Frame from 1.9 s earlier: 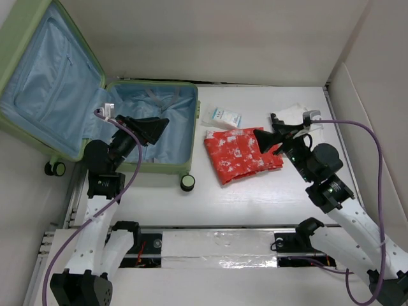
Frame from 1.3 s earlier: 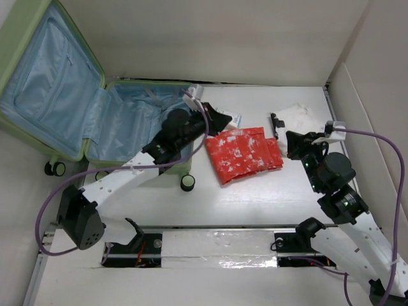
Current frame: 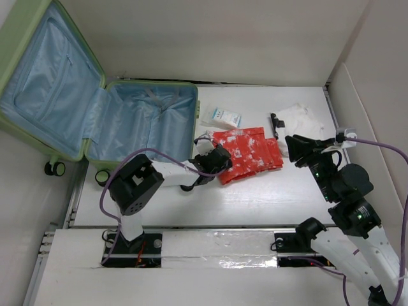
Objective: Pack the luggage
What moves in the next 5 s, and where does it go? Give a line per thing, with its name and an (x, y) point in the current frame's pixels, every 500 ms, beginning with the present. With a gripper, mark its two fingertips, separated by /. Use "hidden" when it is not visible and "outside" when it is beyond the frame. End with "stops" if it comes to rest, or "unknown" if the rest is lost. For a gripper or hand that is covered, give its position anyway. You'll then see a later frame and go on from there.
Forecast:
red and white patterned cloth: (243, 154) (250, 152) (249, 151) (247, 151) (225, 121) (199, 119) (172, 125) (154, 128) stops
robot's left gripper: (215, 167)/(228, 161) (220, 165)/(237, 158) (221, 161)/(231, 155) (222, 157)/(225, 156) (221, 115)/(225, 114) (145, 95)/(149, 94) (122, 132)/(133, 123) (183, 87)/(185, 86) (223, 100)/(243, 102) (219, 114)/(237, 118) (229, 116)/(231, 116)
robot's right gripper: (287, 135)/(293, 134) (284, 136)/(290, 135) (278, 137)/(284, 136) (279, 138)/(284, 137) (280, 136)/(284, 135) (282, 135)/(287, 134) (277, 135)/(282, 133) (275, 135)/(275, 135) (286, 135)/(286, 135) (285, 136)/(285, 136) (282, 137)/(282, 137)

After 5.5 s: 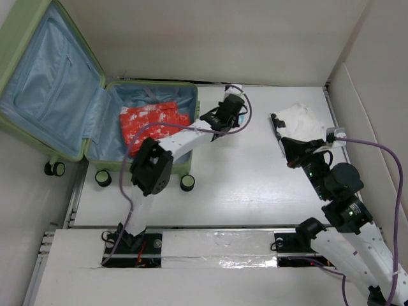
white and blue packet: (228, 117) (162, 131) (148, 140) (147, 144) stops
white garment with black trim: (297, 129) (297, 129) (297, 129) (297, 129) (298, 130) (289, 137) (279, 142) (270, 144) (262, 145) (258, 146) (258, 146)
robot's left gripper: (230, 118)/(232, 118) (158, 107)/(177, 97) (226, 124)/(240, 123) (252, 150)/(263, 150) (249, 144)/(262, 144) (237, 144)/(252, 144) (245, 139)/(260, 140) (260, 132)/(268, 133) (243, 144)/(245, 144) (232, 146)/(247, 146) (247, 143)/(249, 143)
robot's right gripper: (282, 137)/(282, 137) (281, 137)/(281, 137) (277, 137)/(281, 138) (312, 122)/(312, 122) (304, 139)/(304, 139) (285, 141)/(285, 141) (280, 153)/(280, 153) (282, 137)/(284, 137) (282, 133)/(283, 134) (277, 133)/(279, 133) (278, 130)/(280, 130)

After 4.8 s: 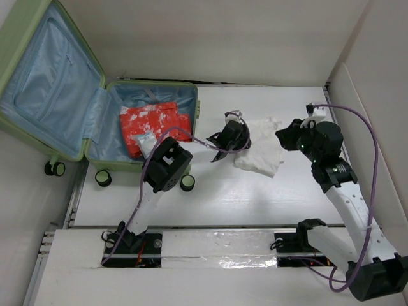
green hard-shell suitcase: (94, 102) (94, 102) (94, 102) (94, 102) (94, 102) (94, 102) (94, 102) (101, 103) (125, 106) (132, 113) (143, 120)
white garment with black trim: (258, 146) (256, 146) (194, 119) (156, 106) (155, 111) (155, 111) (155, 111) (155, 111) (155, 111) (155, 111) hidden
robot's left gripper: (243, 143)/(250, 142) (246, 138)/(249, 138) (210, 73)/(213, 73) (142, 120)/(148, 114) (93, 109)/(98, 103) (46, 148)/(58, 127) (34, 156)/(47, 139) (29, 137)/(34, 131) (93, 126)/(96, 124) (145, 139)/(167, 152) (129, 92)/(132, 92)
robot's right gripper: (277, 132)/(278, 132) (280, 130)/(282, 130) (284, 128)/(286, 128) (280, 130)/(282, 130) (261, 136)/(261, 136) (260, 137)/(260, 137) (262, 139)/(262, 139) (252, 144)/(252, 144) (249, 144)/(249, 144) (246, 145)/(246, 145) (251, 140)/(251, 140)

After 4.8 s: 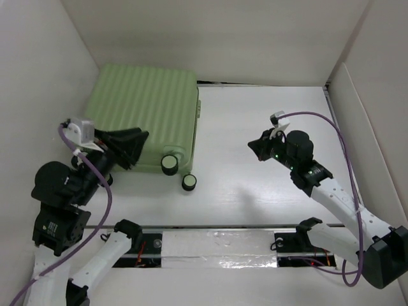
green hard-shell suitcase: (143, 120) (143, 120) (143, 120) (144, 120) (192, 126) (215, 132) (219, 133) (219, 133) (219, 133) (215, 131) (215, 130)
robot's left gripper: (142, 126)/(149, 128) (103, 85)/(105, 84) (74, 103)/(76, 102) (81, 126)/(82, 125) (132, 129)/(134, 128) (163, 155)/(165, 154) (158, 158)/(167, 155) (150, 83)/(159, 75) (149, 83)/(157, 77) (157, 110)/(164, 105) (149, 147)/(154, 142)
robot's right gripper: (248, 143)/(248, 143) (249, 142)/(249, 142) (244, 144)/(244, 144) (227, 132)/(229, 132) (243, 120)/(252, 119) (258, 95)/(266, 95) (243, 86)/(253, 85) (262, 154)/(262, 154) (267, 167)/(267, 167) (276, 153)/(276, 153) (265, 102)/(265, 102)

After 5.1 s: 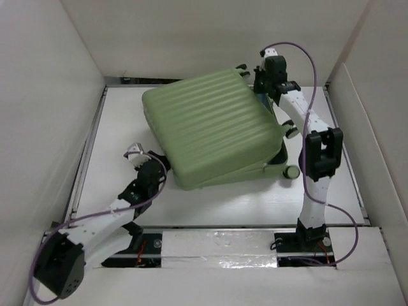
green hard-shell suitcase: (215, 129) (221, 125) (221, 125) (221, 122) (214, 122) (210, 123) (210, 123) (210, 123) (211, 122) stops
robot's left gripper: (159, 160)/(165, 156) (157, 146)/(171, 137) (140, 89)/(149, 77) (165, 97)/(174, 90) (151, 125)/(157, 116) (134, 102)/(142, 90) (156, 131)/(158, 131) (175, 173)/(176, 172) (182, 161)/(183, 161) (181, 152)/(183, 152) (176, 153)/(178, 152)
robot's right gripper: (253, 86)/(253, 86) (278, 85)/(279, 85) (295, 149)/(295, 149) (284, 143)/(284, 143) (276, 115)/(276, 115) (270, 111)/(278, 113) (277, 138)/(277, 138) (268, 157)/(268, 157) (257, 159)/(257, 159) (253, 156)/(253, 156) (257, 162)/(257, 162)

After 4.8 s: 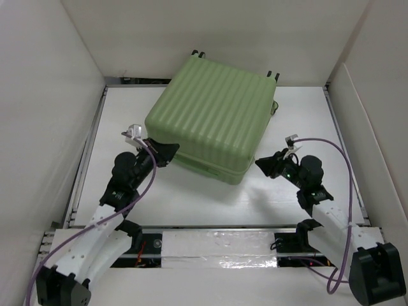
robot's left gripper: (176, 145)/(178, 144) (179, 176)/(186, 173) (188, 176)/(196, 173) (188, 170)/(197, 167) (196, 167)/(198, 166) (208, 169)/(210, 168) (211, 170)/(218, 170) (134, 110)/(141, 100) (145, 108)/(153, 99) (146, 112)/(153, 103) (152, 131)/(159, 123)
robot's right gripper: (255, 160)/(258, 159) (252, 165)/(255, 164) (249, 163)/(253, 161) (250, 161)/(251, 160) (248, 162)/(248, 162) (238, 184)/(238, 184) (219, 178)/(219, 178) (217, 181)/(217, 181) (213, 189)/(224, 181) (277, 143)/(278, 143) (266, 133)/(267, 133)

